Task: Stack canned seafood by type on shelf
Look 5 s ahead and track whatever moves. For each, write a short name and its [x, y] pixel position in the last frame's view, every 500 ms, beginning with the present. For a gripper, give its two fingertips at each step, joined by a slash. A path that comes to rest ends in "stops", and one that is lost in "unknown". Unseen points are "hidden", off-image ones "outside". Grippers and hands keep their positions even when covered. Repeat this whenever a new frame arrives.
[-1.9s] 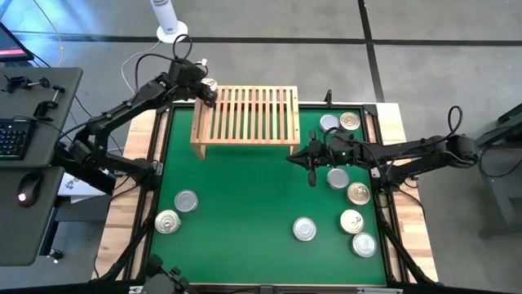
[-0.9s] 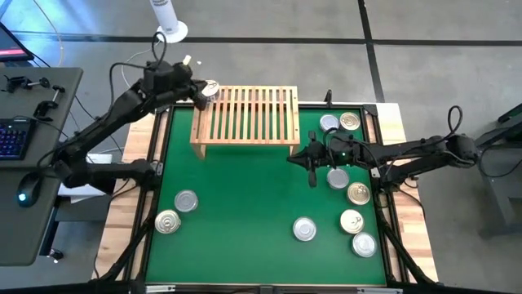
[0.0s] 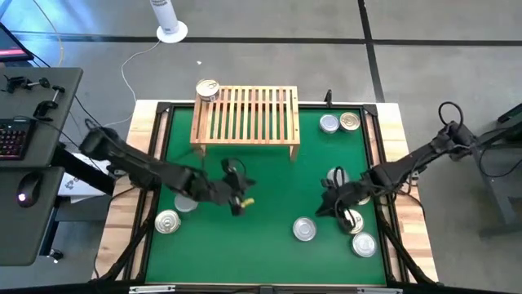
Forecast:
silver can: [304, 229] [304, 229] [301, 229] [295, 229] [290, 227] [286, 222] [287, 225] [285, 226] [281, 223] stops
robot's left gripper: [258, 183]/[258, 183] [275, 212]/[275, 212] [277, 229]/[277, 229] [282, 222]/[282, 222] [282, 221]/[282, 221] [273, 215]/[273, 215] [272, 217]/[272, 218] [272, 217]/[272, 217] [270, 218]/[270, 218] [271, 220]/[271, 220] [272, 222]/[272, 222]
robot's right gripper: [318, 218]/[317, 216] [324, 243]/[323, 223] [305, 244]/[308, 224] [294, 239]/[298, 219] [288, 239]/[291, 218] [287, 235]/[291, 215] [289, 237]/[292, 218] [289, 239]/[290, 220] [288, 234]/[292, 213] [282, 235]/[285, 215] [279, 234]/[281, 214]

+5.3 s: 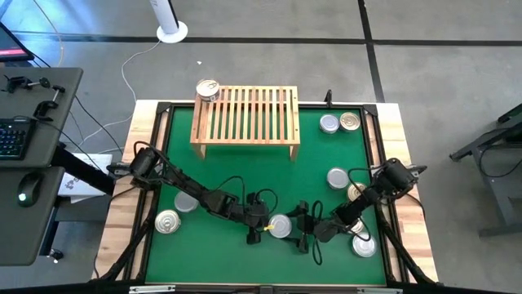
silver can: [280, 226] [278, 221] [277, 221] [274, 222] [273, 222] [275, 222] [276, 223] [276, 223] [274, 222] [275, 223] [279, 193]
robot's left gripper: [272, 220]/[272, 220] [268, 210]/[268, 210] [261, 208]/[261, 208] [260, 212]/[260, 212] [257, 224]/[257, 224] [264, 223]/[264, 223] [264, 223]/[264, 223] [266, 225]/[266, 225] [266, 225]/[266, 225] [254, 217]/[254, 217] [251, 221]/[251, 221]
robot's right gripper: [277, 233]/[279, 213] [279, 229]/[282, 211] [283, 232]/[286, 215] [280, 236]/[280, 215] [277, 234]/[277, 212] [276, 231]/[275, 209] [287, 237]/[289, 215] [273, 234]/[277, 212] [271, 233]/[275, 213] [275, 236]/[278, 216] [279, 216]/[283, 194]

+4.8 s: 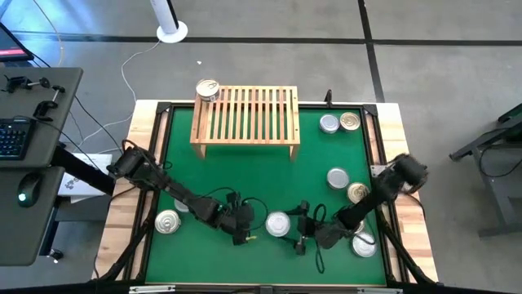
silver can: [277, 224] [281, 147] [282, 130] [284, 113] [285, 96] stops
robot's left gripper: [250, 219]/[250, 219] [253, 223]/[253, 223] [253, 220]/[253, 220] [252, 222]/[252, 222] [252, 222]/[252, 222] [252, 221]/[252, 221] [252, 222]/[252, 222] [252, 222]/[252, 222] [253, 222]/[253, 222] [272, 154]/[272, 154] [277, 95]/[277, 95]
robot's right gripper: [277, 235]/[280, 213] [278, 154]/[287, 134] [278, 98]/[289, 85] [279, 103]/[291, 90] [281, 104]/[293, 91] [282, 106]/[293, 93] [281, 103]/[293, 91] [282, 102]/[293, 90] [282, 105]/[293, 91] stops

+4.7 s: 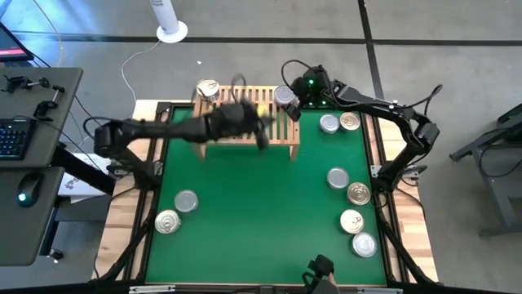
robot's left gripper: [275, 114]/[275, 114] [283, 93]/[283, 93] [280, 94]/[280, 94] [278, 94]/[278, 94] [284, 93]/[284, 93] [290, 91]/[290, 91] [275, 107]/[275, 107] [249, 170]/[249, 170] [219, 211]/[219, 211] [195, 209]/[195, 209] [171, 216]/[171, 216]
robot's right gripper: [282, 106]/[292, 91] [280, 106]/[289, 91] [280, 106]/[289, 91] [288, 104]/[299, 90] [303, 95]/[317, 80] [300, 104]/[313, 88] [295, 132]/[304, 114] [298, 183]/[304, 161] [296, 213]/[301, 191] [292, 222]/[299, 202] [293, 223]/[300, 203]

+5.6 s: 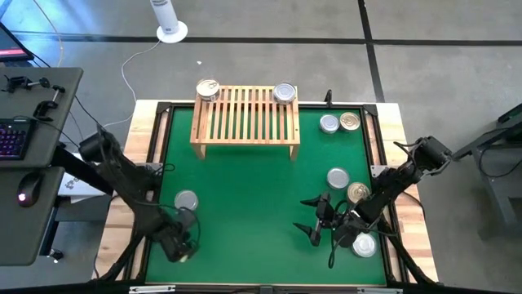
gold pull-tab can: hidden [168, 239] [168, 239] [206, 227] [245, 215] [269, 207] [270, 206] [271, 207] [267, 204] [249, 171] [234, 104]
robot's left gripper: [189, 239]/[189, 239] [219, 239]/[219, 239] [170, 231]/[170, 231] [195, 236]/[195, 236] [253, 213]/[253, 213] [251, 209]/[251, 209] [262, 203]/[262, 203] [261, 202]/[261, 202] [235, 200]/[235, 200] [220, 204]/[220, 204] [218, 205]/[218, 205]
robot's right gripper: [293, 223]/[299, 203] [293, 224]/[299, 203] [293, 223]/[299, 203] [293, 223]/[299, 203] [293, 223]/[299, 203] [290, 223]/[293, 202] [271, 216]/[274, 196] [269, 217]/[271, 199] [270, 223]/[272, 204] [247, 181]/[251, 161] [231, 106]/[241, 91]

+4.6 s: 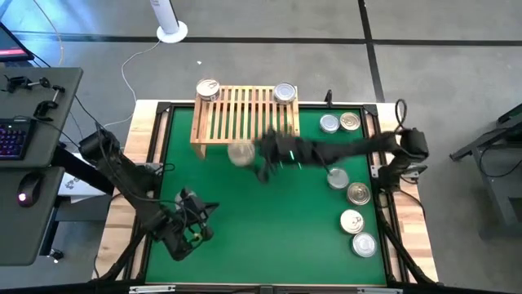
gold pull-tab can: [241, 153] [232, 92] [229, 96] [230, 96] [230, 96] [230, 96] [230, 96] [231, 92] stops
robot's left gripper: [219, 205]/[219, 205] [218, 205]/[218, 205] [218, 205]/[218, 205] [220, 202]/[220, 202] [226, 165]/[226, 165] [233, 119]/[233, 119] [236, 97]/[236, 97] [234, 92]/[234, 92] [235, 90]/[235, 90] [231, 87]/[231, 87] [207, 80]/[207, 80]
robot's right gripper: [241, 160]/[246, 140] [230, 102]/[240, 88] [227, 105]/[237, 92] [228, 107]/[238, 93] [234, 106]/[244, 91] [258, 115]/[267, 95] [279, 159]/[286, 137] [286, 191]/[294, 170] [286, 193]/[295, 172] stops

